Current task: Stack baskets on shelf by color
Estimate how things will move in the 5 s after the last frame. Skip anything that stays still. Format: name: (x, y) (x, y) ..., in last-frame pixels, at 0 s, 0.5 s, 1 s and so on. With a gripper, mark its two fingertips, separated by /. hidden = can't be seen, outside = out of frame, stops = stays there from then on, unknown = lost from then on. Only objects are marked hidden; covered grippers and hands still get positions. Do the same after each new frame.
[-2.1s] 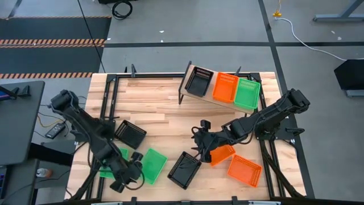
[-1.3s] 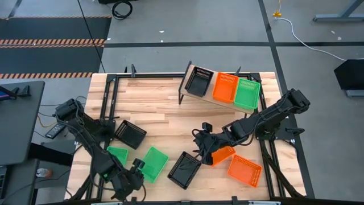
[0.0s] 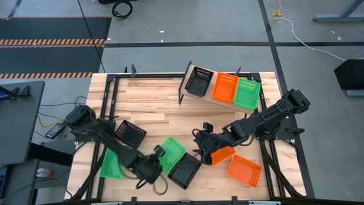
green plastic basket: (170, 154) (181, 143) (187, 140) (191, 139) (197, 137) (206, 130) (220, 117) (235, 103) (246, 93) (249, 91) (247, 89)
robot's left gripper: (160, 162)/(159, 162) (172, 149)/(172, 149) (179, 148)/(179, 148) (183, 142)/(180, 147) (186, 138)/(184, 143) (195, 132)/(194, 138) (198, 130)/(197, 135) (194, 129)/(194, 134) (191, 132)/(190, 137) (190, 134)/(190, 139) (190, 136)/(189, 140)
robot's right gripper: (193, 150)/(194, 140) (191, 136)/(194, 129) (193, 133)/(196, 126) (199, 128)/(199, 127) (200, 125)/(200, 125) (208, 116)/(208, 116) (223, 106)/(223, 106) (242, 88)/(242, 88) (254, 78)/(254, 78) (253, 75)/(253, 75) (249, 75)/(250, 74)

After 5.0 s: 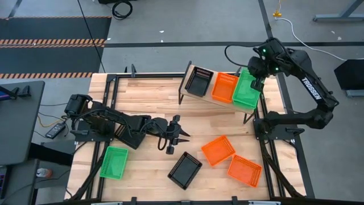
robot's left gripper: (190, 136)/(189, 140) (190, 136)/(189, 140) (190, 136)/(189, 141) (193, 142)/(191, 147) (199, 151)/(196, 155) (203, 150)/(198, 155) (200, 145)/(196, 150) (196, 139)/(193, 145) (201, 141)/(198, 147) (208, 146)/(206, 153) (208, 147)/(206, 151)
robot's right gripper: (249, 75)/(250, 74) (250, 80)/(250, 78) (254, 80)/(256, 75) (248, 97)/(251, 93) (236, 106)/(237, 100) (231, 124)/(231, 118) (230, 142)/(232, 137) (231, 147)/(234, 143) (235, 149)/(240, 146) (233, 148)/(240, 142) (230, 147)/(237, 141)

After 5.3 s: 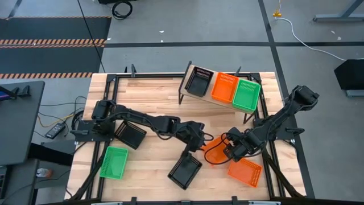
orange plastic basket: (218, 150) (218, 150) (218, 150) (221, 153) (220, 135) (219, 117) (224, 96) (229, 83) stops
robot's left gripper: (205, 146)/(203, 150) (184, 125)/(184, 129) (170, 120)/(170, 125) (169, 124)/(169, 128) (169, 126)/(169, 131) (169, 126)/(169, 131) (169, 126)/(169, 131) (169, 126)/(169, 131) (170, 118)/(170, 122) stops
robot's right gripper: (229, 147)/(236, 142) (228, 147)/(235, 141) (226, 146)/(231, 141) (227, 143)/(227, 143) (215, 137)/(215, 137) (216, 111)/(216, 111) (226, 83)/(226, 83) (232, 67)/(232, 67) (231, 67)/(231, 67) (228, 70)/(228, 69) (229, 69)/(229, 69)

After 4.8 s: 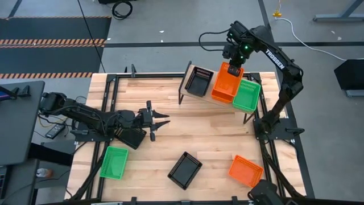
robot's right gripper: (229, 69)/(229, 69) (229, 70)/(230, 67) (229, 70)/(231, 64) (226, 72)/(227, 70) (230, 77)/(230, 75) (229, 74)/(229, 74) (231, 78)/(231, 77) (228, 78)/(229, 77) (229, 77)/(229, 76) (229, 78)/(232, 72) (227, 76)/(229, 69)

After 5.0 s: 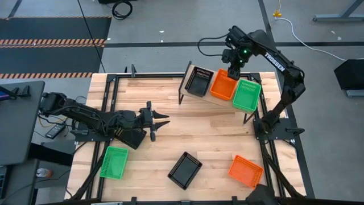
black plastic basket: (130, 134) (130, 134) (130, 134) (130, 134) (131, 134) (133, 132) (149, 115) (173, 84) (187, 75) (191, 74) (195, 74)
robot's left gripper: (169, 117)/(170, 121) (163, 116)/(165, 119) (153, 124)/(155, 127) (140, 135)/(145, 139) (136, 139)/(142, 144) (140, 143)/(141, 144) (153, 129)/(153, 129) (171, 99)/(171, 99) (186, 88)/(186, 88) (194, 85)/(194, 86) (193, 86)/(193, 87)
robot's right gripper: (228, 76)/(230, 69) (215, 93)/(216, 85) (202, 122)/(201, 114) (198, 135)/(197, 127) (200, 144)/(199, 136) (202, 149)/(203, 141) (203, 152)/(203, 144) (205, 156)/(204, 148) (202, 147)/(202, 139) (202, 150)/(201, 141) (204, 152)/(203, 143)

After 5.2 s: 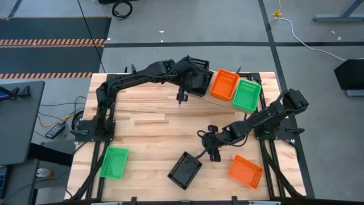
robot's left gripper: (194, 84)/(194, 87) (195, 84)/(194, 87) (194, 86)/(194, 87) (190, 83)/(190, 86) (189, 84)/(189, 88) (167, 111)/(167, 115) (164, 139)/(164, 144) (162, 152)/(162, 156) (127, 168)/(127, 172) (117, 180)/(117, 184) (111, 175)/(111, 180)
robot's right gripper: (205, 151)/(204, 143) (204, 151)/(204, 143) (204, 151)/(204, 143) (204, 151)/(204, 143) (204, 151)/(204, 143) (205, 151)/(204, 143) (205, 152)/(204, 144) (212, 161)/(211, 153) (211, 162)/(211, 154) (211, 163)/(211, 155) (208, 160)/(210, 152)

